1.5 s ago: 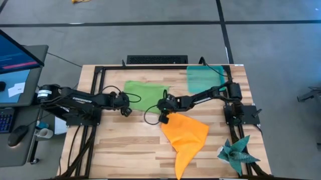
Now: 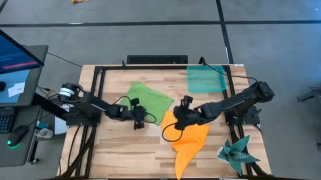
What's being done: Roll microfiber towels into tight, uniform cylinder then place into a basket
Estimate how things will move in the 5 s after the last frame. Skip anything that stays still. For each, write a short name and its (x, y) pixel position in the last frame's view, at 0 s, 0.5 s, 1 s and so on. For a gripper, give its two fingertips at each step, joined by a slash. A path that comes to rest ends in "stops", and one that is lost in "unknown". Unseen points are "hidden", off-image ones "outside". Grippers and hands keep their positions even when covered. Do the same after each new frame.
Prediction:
green microfiber towel: (147, 102) (144, 103) (141, 103) (138, 103) (138, 103) (138, 103) (138, 103) (138, 103) (138, 106) stops
robot's left gripper: (147, 110)/(148, 114) (139, 111)/(140, 114) (133, 113)/(134, 117) (138, 128)/(138, 132) (140, 126)/(141, 131) (137, 122)/(138, 128) (138, 123)/(138, 130) (137, 120)/(138, 125) (137, 124)/(137, 124) stops
robot's right gripper: (174, 109)/(174, 109) (178, 105)/(179, 105) (177, 104)/(177, 103) (173, 105)/(173, 104) (172, 104)/(173, 103) (172, 106)/(172, 105) (172, 105)/(172, 104) (171, 106)/(172, 105) (169, 112)/(169, 111) (162, 122)/(162, 118) (154, 127)/(153, 122)

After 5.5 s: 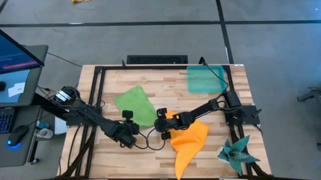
green microfiber towel: (137, 107) (136, 107) (136, 107) (137, 106) (137, 107) (140, 112) (142, 125) (142, 131) (142, 135) (141, 136) (143, 131)
robot's left gripper: (136, 123)/(136, 123) (137, 122)/(137, 122) (137, 120)/(137, 120) (139, 118)/(139, 118) (140, 119)/(140, 120) (135, 122)/(135, 122) (128, 124)/(128, 124) (125, 131)/(125, 131) (126, 129)/(126, 130) (122, 140)/(122, 140) (126, 127)/(126, 127)
robot's right gripper: (156, 126)/(155, 121) (154, 126)/(154, 121) (153, 126)/(153, 121) (154, 124)/(154, 120) (155, 122)/(155, 121) (158, 123)/(158, 123) (155, 122)/(155, 122) (154, 129)/(154, 129) (155, 127)/(155, 127) (156, 143)/(156, 143) (156, 128)/(156, 127)

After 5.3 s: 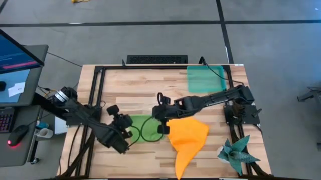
robot's left gripper: (127, 115)/(127, 115) (130, 107)/(130, 107) (133, 115)/(133, 115) (132, 109)/(132, 109) (132, 122)/(132, 122) (132, 129)/(132, 129) (131, 132)/(131, 132) (129, 133)/(128, 134) (128, 134)/(128, 138) (130, 136)/(130, 142) (138, 143)/(137, 149)
robot's right gripper: (156, 119)/(156, 118) (158, 111)/(158, 111) (159, 115)/(159, 115) (159, 112)/(159, 112) (159, 120)/(159, 119) (159, 126)/(159, 126) (159, 130)/(159, 129) (160, 131)/(160, 131) (156, 132)/(156, 131) (156, 130)/(156, 130) (157, 128)/(157, 128)

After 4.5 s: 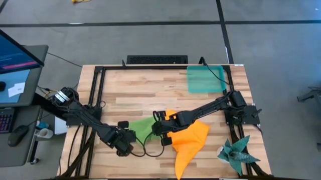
robot's left gripper: (130, 136)/(130, 142) (138, 143)/(137, 149) (139, 143)/(137, 149) (143, 140)/(141, 146) (144, 139)/(143, 143) (140, 137)/(140, 137) (131, 122)/(131, 122) (128, 114)/(128, 114) (127, 120)/(127, 120) (129, 128)/(129, 128) (129, 134)/(129, 134)
robot's right gripper: (156, 130)/(156, 130) (157, 128)/(157, 128) (157, 127)/(157, 127) (157, 127)/(157, 127) (157, 127)/(157, 127) (158, 131)/(158, 131) (159, 126)/(159, 126) (156, 113)/(156, 112) (154, 119)/(154, 118) (157, 123)/(157, 123) (156, 127)/(156, 126)

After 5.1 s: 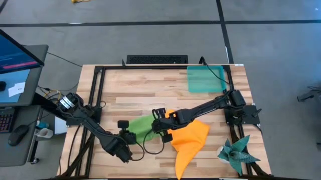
robot's right gripper: (156, 127)/(156, 126) (157, 130)/(157, 130) (159, 134)/(158, 132) (158, 138)/(157, 133) (166, 130)/(164, 123) (176, 120)/(176, 115) (177, 120)/(177, 116) (175, 121)/(175, 117) stops

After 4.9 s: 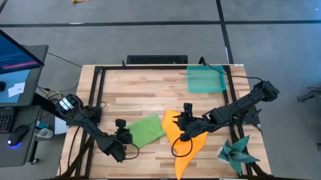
green microfiber towel: (145, 132) (143, 130) (140, 128) (135, 127) (134, 126) (134, 126) (135, 127) (138, 128) stops
robot's left gripper: (130, 130)/(130, 130) (129, 126)/(129, 126) (126, 122)/(127, 122) (118, 123)/(118, 123) (113, 124)/(114, 127) (116, 124)/(118, 128) (119, 123)/(121, 126) (119, 133)/(120, 135) (132, 134)/(133, 135) (124, 129)/(124, 129) (128, 131)/(128, 131)

